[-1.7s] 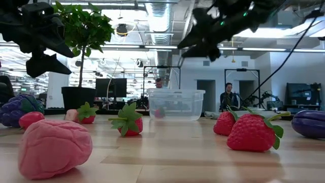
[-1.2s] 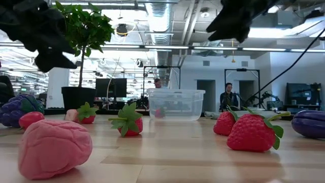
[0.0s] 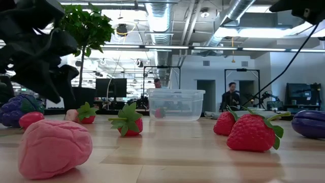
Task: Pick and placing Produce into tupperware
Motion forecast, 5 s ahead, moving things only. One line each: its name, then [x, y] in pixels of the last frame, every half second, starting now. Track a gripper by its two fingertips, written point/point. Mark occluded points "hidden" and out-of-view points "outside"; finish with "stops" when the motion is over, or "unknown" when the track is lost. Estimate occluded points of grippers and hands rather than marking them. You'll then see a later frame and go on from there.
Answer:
small pink toy fruit: [73, 116] [73, 116] [73, 116] [74, 116] [77, 113] [96, 96] [128, 67] [146, 59] [157, 69] [167, 79] [175, 92]
toy strawberry: [87, 114] [87, 114] [87, 114] [87, 114] [90, 114] [101, 115] stops
robot's left gripper: [74, 102]/[59, 102] [76, 115]/[64, 117] [80, 122]/[71, 123] [78, 122]/[74, 123] [81, 119]/[77, 119] [100, 103]/[98, 103] [136, 67]/[136, 67] [152, 61]/[154, 59] [172, 74]/[175, 73] [170, 81]/[173, 80] [169, 82]/[173, 81]

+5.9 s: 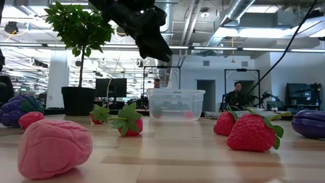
purple toy eggplant: [313, 124] [313, 124] [313, 124] [313, 124] [313, 124] [313, 124] [312, 124] [312, 124] [313, 124] [320, 124] [321, 124]
robot's left gripper: [169, 60]/[171, 54] [146, 43]/[140, 29] [139, 26]/[133, 12] [126, 29]/[119, 15] [120, 25]/[109, 9] [114, 23]/[102, 7] [113, 22]/[101, 6] [114, 21]/[102, 5] [113, 20]/[101, 3] [110, 18]/[96, 0] [112, 15]/outside
robot's right gripper: outside outside [321, 50]/outside outside outside [318, 88]/outside [312, 114]/outside [307, 124]/outside [287, 123]/[307, 125] [324, 128]/outside outside

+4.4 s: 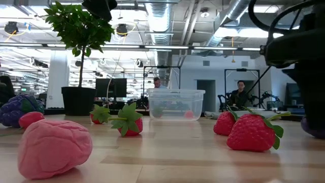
purple toy eggplant: [319, 125] [320, 124] [321, 124] [320, 124] [313, 124] [300, 121] [271, 103] [250, 86] [232, 59] [215, 40] [204, 48]
robot's left gripper: [110, 18]/[95, 0] [111, 16]/outside [113, 16]/outside [115, 16]/outside [117, 19]/[105, 4] [117, 19]/[105, 4] [117, 19]/[105, 4] [119, 21]/[109, 7] [120, 22]/[110, 8] [120, 22]/[111, 9] [122, 24]/[114, 12]
robot's right gripper: [316, 128]/outside outside outside outside [324, 138]/outside [308, 131]/[324, 135] [267, 109]/[280, 115] [241, 86]/[252, 94] [225, 54]/[234, 63] [211, 44]/[219, 49] [203, 54]/[210, 57]

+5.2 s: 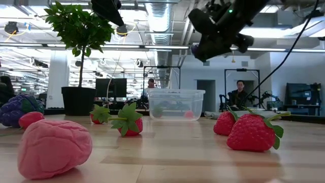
purple toy eggplant: [199, 52] [187, 63] [182, 71] [180, 78] [179, 84] [179, 83] [179, 83] [171, 107] [166, 112] [169, 112] [170, 112]
robot's left gripper: [122, 24]/[115, 12] [123, 25]/[118, 14] [132, 20]/[131, 8] [139, 15]/[141, 3] [139, 16]/[142, 4] [138, 16]/[141, 6] [138, 16]/[141, 5] [138, 16]/[141, 6] [138, 16]/[141, 6] [138, 17]/[141, 8] [127, 39]/[129, 33]
robot's right gripper: [196, 57]/[203, 59] [184, 67]/[190, 70] [181, 76]/[185, 79] [178, 84]/[182, 87] [177, 88]/[180, 91] [177, 88]/[181, 91] [177, 88]/[181, 91] [176, 88]/[182, 92] [175, 84]/[181, 88] [182, 80]/[188, 85] [195, 69]/[199, 74]

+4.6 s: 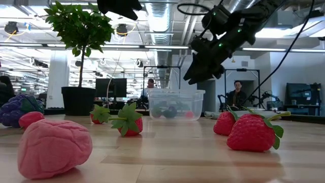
robot's left gripper: [137, 18]/[140, 9] [125, 41]/[127, 35] [116, 44]/[115, 38] [96, 49]/[91, 43] [57, 52]/[42, 44] [27, 72]/[3, 65] [23, 85]/outside [28, 82]/outside [35, 89]/[3, 90] [35, 103]/[6, 108] [42, 106]/[15, 111]
robot's right gripper: [184, 80]/[189, 84] [197, 66]/[200, 71] [217, 59]/[219, 65] [236, 55]/[239, 64] [245, 51]/[247, 61] stops

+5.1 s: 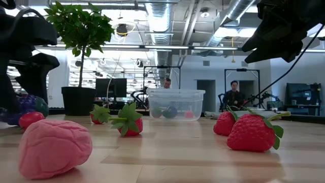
purple toy grape bunch: [24, 110] [24, 111] [26, 111] [26, 111] [27, 111] [28, 111] [30, 111] [43, 97] [63, 75] [83, 52] [99, 42]
robot's left gripper: [44, 106]/[15, 112] [41, 107]/[10, 113] [44, 111]/[17, 115] [47, 112]/[23, 115] [48, 112]/[23, 115] [44, 113]/[22, 115] [44, 113]/[27, 114] [52, 110]/[38, 110] [73, 92]/[65, 89] [93, 51]/[92, 44] [106, 43]/[107, 36]

